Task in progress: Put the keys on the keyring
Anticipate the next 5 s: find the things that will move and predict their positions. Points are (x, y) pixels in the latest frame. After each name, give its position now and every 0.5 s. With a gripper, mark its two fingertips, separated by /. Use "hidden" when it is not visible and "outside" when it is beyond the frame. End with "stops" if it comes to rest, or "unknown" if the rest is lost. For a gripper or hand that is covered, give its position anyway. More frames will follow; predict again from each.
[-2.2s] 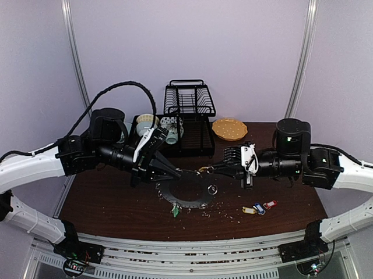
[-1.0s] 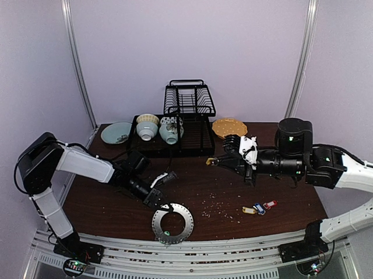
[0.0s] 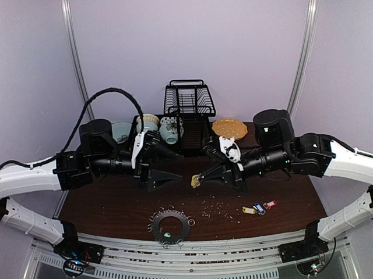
key with yellow tag: (196, 181) (193, 192) (191, 197) (191, 197) (190, 196) (190, 193) (190, 191) (189, 187) stops
robot's left gripper: (181, 158)/(181, 178) (195, 181)/(191, 201) (194, 190)/(192, 199) (196, 189)/(192, 203) (198, 185)/(194, 203) (196, 181)/(194, 197) (195, 186)/(194, 193) (193, 182)/(192, 188) (194, 181)/(193, 192) (196, 183)/(195, 193) (195, 182)/(194, 189)
robot's right gripper: (200, 179)/(200, 179) (194, 197)/(194, 197) (194, 196)/(194, 196) (194, 196)/(194, 196) (193, 194)/(193, 194) (193, 193)/(193, 193) (193, 191)/(193, 191) (193, 185)/(193, 185) stops

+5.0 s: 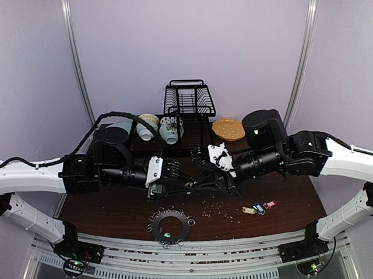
key with yellow tag: (190, 185) (189, 231) (186, 231) (186, 231) (186, 231) (185, 231) stops
robot's left gripper: (195, 182)/(194, 189) (194, 178)/(194, 185) (150, 167)/(156, 172) (142, 179)/(149, 182) stops
robot's right gripper: (193, 184)/(193, 184) (194, 181)/(194, 177) (196, 201)/(198, 198) (178, 225)/(181, 221) (180, 227)/(182, 225) (182, 228)/(185, 224) (182, 227)/(184, 225) (182, 229)/(185, 225) (181, 227)/(183, 224) (181, 224)/(184, 221) (183, 228)/(184, 227)

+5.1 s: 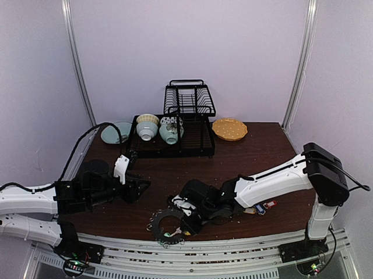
key with yellow tag: (182, 232) (185, 209) (190, 173) (194, 169) (193, 177) (201, 173) (209, 178) (197, 177) (191, 171) stops
robot's left gripper: (142, 177)/(150, 182) (144, 176)/(150, 181) (162, 159)/(164, 168) (178, 161)/(178, 172) (184, 167)/(184, 179) (178, 157)/(179, 174) (180, 161)/(181, 176) (182, 156)/(184, 176) (185, 157)/(186, 170) (186, 159)/(187, 170) (186, 163)/(186, 164)
robot's right gripper: (183, 228)/(183, 228) (182, 208)/(182, 208) (192, 161)/(192, 161) (191, 163)/(191, 163) (190, 168)/(190, 168) (202, 151)/(202, 151) (210, 164)/(210, 164) (192, 164)/(192, 164) (189, 160)/(189, 160) stops

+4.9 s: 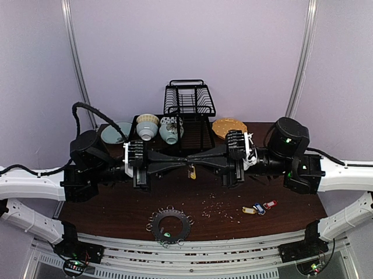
key with yellow tag: (192, 171) (191, 167) (186, 167) (183, 173) (182, 179) (182, 179) (183, 180) (184, 174) (185, 168) (187, 173) (184, 168)
robot's left gripper: (186, 163)/(186, 164) (185, 164)/(185, 164) (181, 160)/(181, 160) (180, 173)/(180, 173) (179, 176)/(179, 176) (179, 176)/(179, 176) (179, 177)/(179, 177) (172, 168)/(173, 183) (173, 154)/(175, 167) (175, 154)/(175, 168) (177, 152)/(178, 165)
robot's right gripper: (188, 158)/(188, 158) (189, 161)/(189, 158) (196, 161)/(197, 151) (187, 160)/(186, 153) (185, 172)/(185, 168) (185, 173)/(185, 172) (184, 173)/(184, 173) (187, 169)/(187, 169) (187, 151)/(187, 151) (191, 159)/(191, 159) (184, 157)/(184, 157)

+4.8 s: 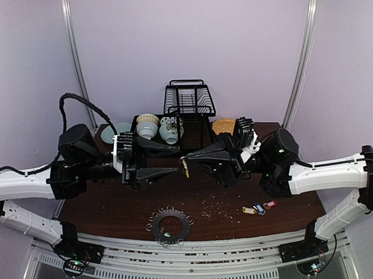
key with yellow tag: (185, 167) (182, 169) (185, 166) (182, 161) (180, 163) (179, 170) (179, 171) (180, 171) (195, 172) (205, 172) (210, 174)
robot's left gripper: (176, 149)/(178, 169) (178, 154)/(178, 158) (180, 156)/(180, 156) (177, 155)/(177, 155) (179, 162)/(179, 162) (176, 163)/(176, 163) (176, 165)/(176, 165) (176, 164)/(177, 165) (164, 149)/(167, 170) (165, 152)/(169, 173) (147, 185)/(160, 199)
robot's right gripper: (188, 157)/(188, 157) (184, 154)/(184, 154) (185, 154)/(185, 154) (191, 162)/(192, 152) (184, 162)/(184, 155) (183, 163)/(183, 157) (181, 163)/(181, 159) (181, 162)/(181, 162) (198, 155)/(198, 155) (209, 160)/(209, 160) (214, 155)/(214, 155)

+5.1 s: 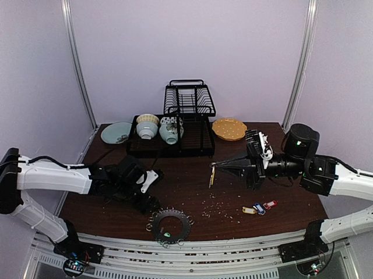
metal keyring disc: (171, 227) (171, 227) (172, 227) (175, 229) (176, 223) (165, 186) (158, 159) (157, 152) (158, 149) (158, 150) (157, 162)
key with yellow tag: (212, 176) (218, 186) (217, 188) (215, 189) (213, 189) (213, 189) stops
key with green tag: (166, 234) (166, 234) (167, 234) (170, 236) (170, 240) (161, 210) (153, 180) (152, 170) (152, 166) (152, 168) (146, 179)
robot's left gripper: (148, 196)/(159, 207) (167, 197)/(175, 210) (170, 199)/(171, 208) (172, 207)/(171, 211) (169, 205)/(169, 205) (158, 157)/(158, 157) (153, 139)/(153, 139) (152, 135)/(152, 135) (152, 134)/(152, 134) (152, 135)/(152, 135) (148, 127)/(152, 140)
robot's right gripper: (216, 165)/(216, 165) (221, 179)/(221, 179) (219, 180)/(219, 180) (217, 181)/(217, 181) (216, 182)/(216, 182) (216, 183)/(216, 183) (216, 182)/(216, 182) stops

